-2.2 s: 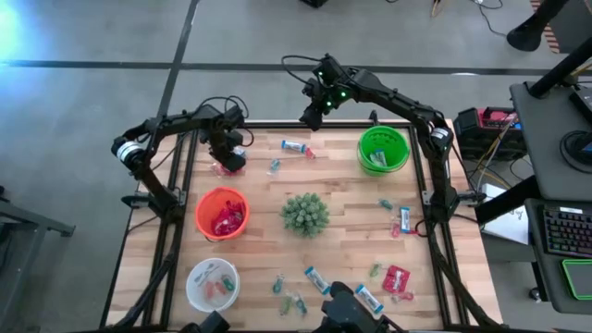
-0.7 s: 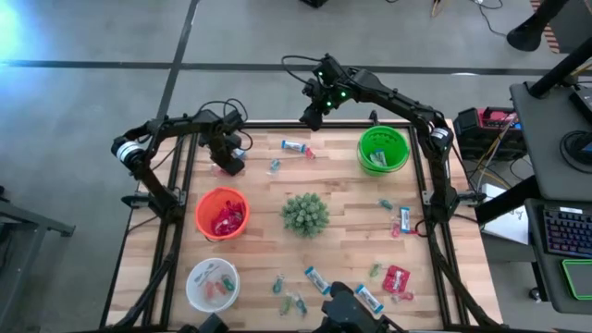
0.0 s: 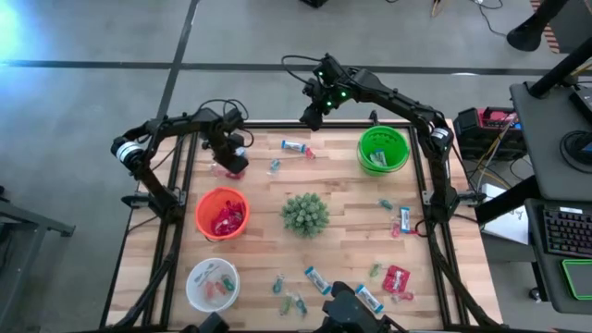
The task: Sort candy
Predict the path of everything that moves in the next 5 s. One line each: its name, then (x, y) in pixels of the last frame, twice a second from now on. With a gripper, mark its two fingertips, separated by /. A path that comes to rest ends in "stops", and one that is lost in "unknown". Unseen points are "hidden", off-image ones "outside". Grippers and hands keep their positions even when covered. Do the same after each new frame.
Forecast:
red candy packet: (231, 170) (231, 170) (229, 168) (224, 169) (218, 177) (219, 197) (222, 220) stops
robot's left gripper: (230, 171)/(233, 174) (229, 172)/(234, 175) (233, 174)/(233, 174) (226, 173)/(226, 173) (219, 179)/(219, 179) (214, 204)/(214, 204) stops
robot's right gripper: (300, 120)/(304, 113) (303, 121)/(306, 114) (304, 119)/(307, 112) (311, 127)/(315, 121) (312, 131)/(317, 126) (312, 147)/(317, 141) (319, 142)/(326, 136) (343, 172)/(351, 163) (349, 207)/(359, 199) (368, 237)/(380, 232) (372, 252)/(384, 249)

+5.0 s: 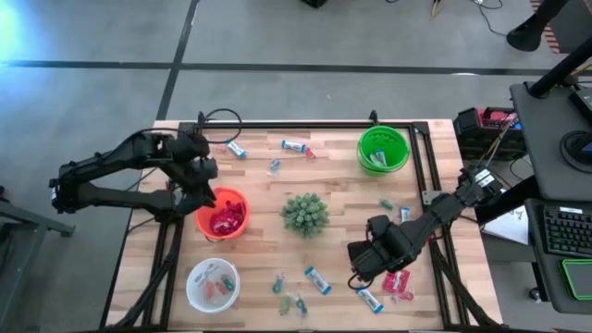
robot's left gripper: (214, 202)/(214, 208) (211, 197)/(210, 204) (209, 198)/(207, 204) (209, 198)/(207, 204) (209, 198)/(207, 204) (209, 198)/(207, 204) (209, 198)/(207, 204) (207, 199)/(205, 205) (223, 191)/(222, 197) (251, 195)/(246, 200) (279, 190)/(273, 196)
robot's right gripper: (372, 252)/(384, 249) (360, 266)/(372, 267) (363, 271)/(375, 273) (372, 274)/(384, 276) (369, 273)/(381, 275) (371, 275)/(382, 276) (377, 277)/(377, 277) (355, 270)/(356, 270) (325, 242)/(325, 242) (307, 222)/(307, 222) (295, 208)/(295, 208)

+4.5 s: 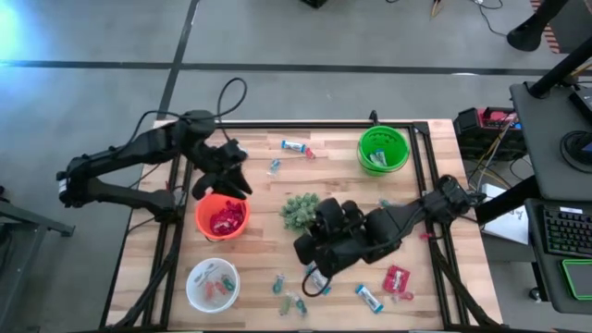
light green wrapped candy: hidden hidden (291, 198) (291, 196) (289, 192) (290, 191) hidden (284, 203) (244, 224) (209, 257) (204, 280)
robot's left gripper: (251, 195)/(246, 200) (279, 190)/(273, 196) (287, 193)/(283, 199) (286, 194)/(281, 200) (289, 192)/(284, 199) (291, 192)/(286, 199) (287, 197)/(287, 198) (283, 200)/(283, 200) (242, 223)/(242, 223) (208, 253)/(208, 253) (204, 277)/(204, 277)
robot's right gripper: (307, 222)/(307, 222) (295, 208)/(295, 208) (295, 204)/(295, 204) (297, 200)/(297, 200) (294, 198)/(294, 198) (292, 196)/(292, 196) (288, 200)/(288, 200) (285, 205)/(289, 199) (301, 204)/(309, 193) (311, 200)/(319, 189) (313, 192)/(321, 182)

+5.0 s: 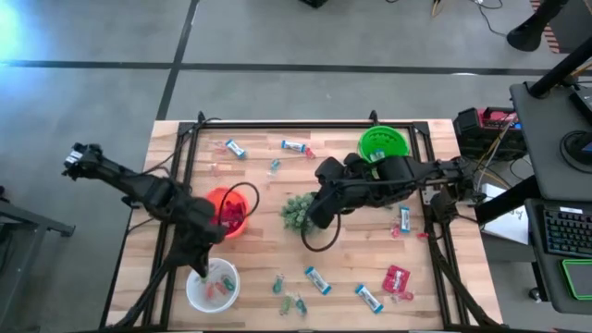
light green wrapped candy: (204, 280) (207, 284) (210, 288) stops
robot's left gripper: (204, 277)/(204, 277) (204, 280)/(202, 283) (202, 278)/(197, 285) (220, 260)/(218, 269) (217, 196)/(221, 204) (200, 162)/(206, 171) (193, 154)/(200, 164) stops
robot's right gripper: (313, 192)/(321, 182) (315, 182)/(324, 172) (315, 182)/(324, 172) (317, 176)/(324, 164) (328, 155)/(333, 143) (331, 151)/(337, 140) (327, 188)/(332, 177) (313, 231)/(320, 222) (296, 259)/(305, 251) (294, 295)/(303, 287) (299, 307)/(308, 299)

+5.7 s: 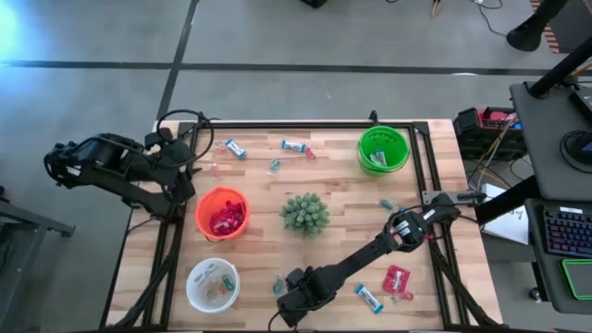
teal wrapped candy: hidden hidden hidden hidden (281, 199) (279, 199) (278, 200) hidden hidden hidden (228, 267)
robot's left gripper: (196, 157)/(200, 168) (196, 157)/(200, 168) (200, 162)/(204, 174) (231, 176)/(232, 188) (259, 184)/(261, 196) (274, 194)/(275, 206) (279, 193)/(280, 205) (280, 202)/(280, 206) (280, 204)/(280, 204) (266, 216)/(266, 216) (232, 256)/(232, 256)
robot's right gripper: (300, 309)/(309, 301) (306, 309)/(307, 309) (299, 291)/(300, 291) (282, 237)/(282, 237) (284, 202)/(284, 202) (284, 201)/(284, 201) (284, 203)/(284, 203) (284, 206)/(284, 206) (284, 206)/(284, 205) (288, 211)/(290, 200) (301, 206)/(303, 194)

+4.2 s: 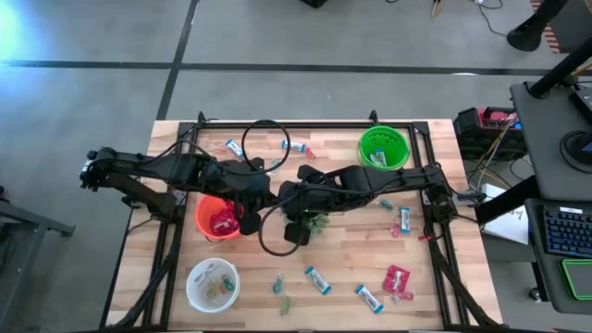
robot's left gripper: (280, 204)/(280, 204) (257, 229)/(257, 229) (219, 262)/(219, 262) (207, 273)/(207, 273) (204, 269)/(204, 276) (223, 232)/(224, 241) (220, 198)/(222, 206) (214, 170)/(215, 178) (202, 163)/(204, 171) stops
robot's right gripper: (283, 210)/(285, 204) (294, 210)/(297, 197) (301, 206)/(304, 194) (304, 205)/(307, 194) (307, 204)/(309, 192) (303, 164)/(307, 153) (302, 126)/(307, 117) (303, 124)/(310, 117) (301, 132)/(309, 127) (306, 147)/(313, 142) (308, 153)/(315, 148)

